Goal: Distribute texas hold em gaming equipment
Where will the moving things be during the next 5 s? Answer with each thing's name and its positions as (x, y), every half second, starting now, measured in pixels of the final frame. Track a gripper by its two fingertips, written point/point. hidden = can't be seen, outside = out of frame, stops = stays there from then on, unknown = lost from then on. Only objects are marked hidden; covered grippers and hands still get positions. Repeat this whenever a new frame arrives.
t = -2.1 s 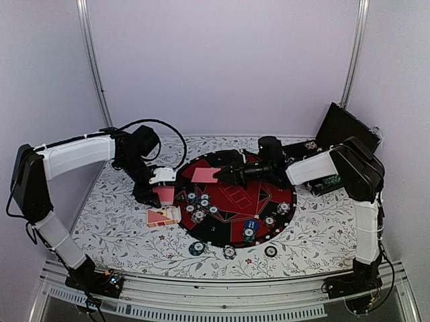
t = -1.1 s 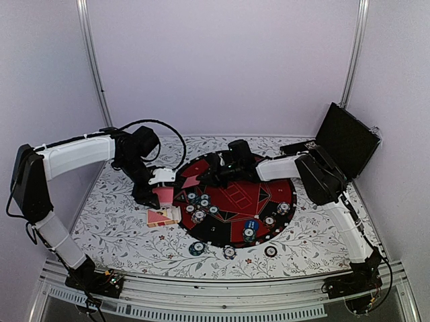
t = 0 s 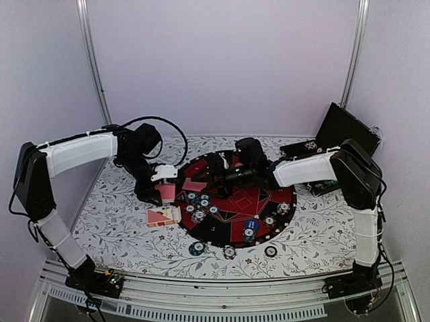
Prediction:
red-backed card deck: (165, 193) (167, 187) (169, 186) (171, 186) (170, 187) stops
red-backed playing card: (165, 192) (167, 186) (170, 185) (174, 185) (183, 185) (191, 185) (220, 167) (245, 146) (243, 163) stops
robot's left gripper: (162, 189)/(161, 205) (165, 184)/(164, 200) (168, 181)/(167, 197) (169, 183)/(168, 199) (169, 185)/(168, 200) (167, 186)/(166, 201) stops
robot's right gripper: (192, 180)/(202, 192) (177, 187)/(185, 202) (167, 183)/(174, 198) (166, 184)/(171, 197) (176, 184)/(180, 195) (188, 185)/(189, 187) (222, 164)/(222, 165) (246, 143)/(246, 144) (246, 154)/(251, 159) (253, 146)/(263, 154) (218, 175)/(228, 187)

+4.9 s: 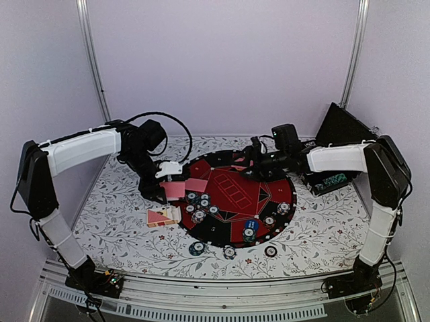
red-backed playing card: (174, 189) (175, 188) (175, 187) (176, 187) (180, 188) (187, 188) (198, 187) (226, 194) (249, 210) (252, 210) (250, 214)
robot's right gripper: (230, 163)/(239, 174) (192, 180)/(200, 194) (177, 185)/(184, 199) (170, 188)/(176, 201) (180, 188)/(184, 198) (189, 189)/(190, 191) (196, 185)/(196, 186) (233, 191)/(233, 192) (260, 208)/(260, 209) (254, 206)/(255, 207) (256, 205)/(264, 211)

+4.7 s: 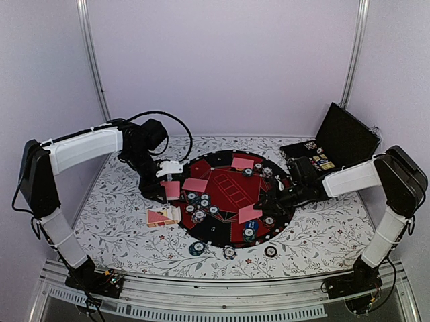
red-backed playing card: (170, 189) (170, 189) (170, 189) (172, 188) (174, 188) (176, 187) (179, 188) stops
robot's right gripper: (254, 207)/(258, 211) (259, 195)/(269, 202) (213, 181)/(223, 193) (185, 190)/(194, 204) (170, 185)/(176, 199) (166, 187)/(172, 201) (176, 187)/(181, 199) (183, 187)/(187, 195) (190, 187)/(191, 190) (191, 184)/(195, 194) (180, 182)/(185, 194)

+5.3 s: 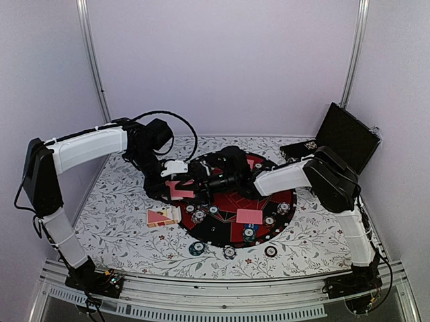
red-backed playing card: (181, 189) (187, 190) (195, 190) (208, 167) (200, 172) (198, 178) (204, 177) (206, 179) (205, 180) (202, 181) (200, 182)
robot's right gripper: (176, 188)/(181, 199) (186, 191)/(189, 196) (195, 190)/(196, 193) (208, 163)/(208, 165) (201, 173)/(201, 174) (197, 172)/(201, 179) (205, 174)/(216, 184) (207, 171)/(219, 181) (207, 168)/(219, 177) (201, 169)/(213, 177) (197, 173)/(208, 181)

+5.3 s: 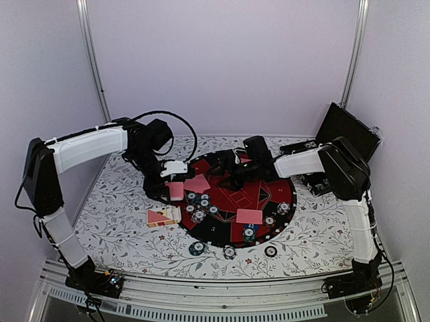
red-backed playing card: (175, 189) (175, 189) (176, 187) (178, 185) (180, 185) (185, 185) (192, 183) (207, 175) (225, 164) (239, 157) (240, 159)
robot's right gripper: (206, 175)/(217, 186) (186, 190)/(195, 202) (177, 182)/(185, 195) (166, 181)/(173, 195) (169, 185)/(176, 197) (179, 182)/(184, 194) (189, 180)/(192, 188) (197, 180)/(198, 182) (217, 166)/(217, 167) (246, 146)/(247, 146) (243, 157)/(245, 159)

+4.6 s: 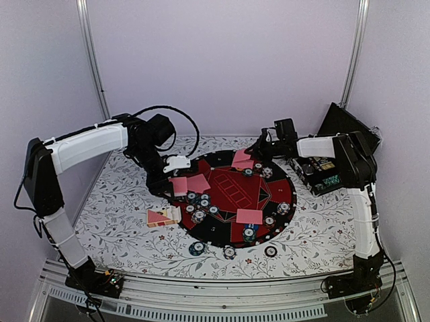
red-backed playing card: (178, 184) (178, 184) (178, 184) (178, 184) (178, 184) (179, 183) (180, 183) (181, 183) (187, 184) (196, 184) (214, 184)
robot's right gripper: (245, 152)/(246, 153) (242, 155)/(244, 157) (242, 150)/(251, 158) (243, 140)/(253, 153) (203, 177)/(211, 192) (185, 181)/(192, 196) (172, 181)/(178, 196) (173, 183)/(179, 197) (186, 181)/(191, 193) (196, 181)/(198, 187) (218, 179)/(218, 181)

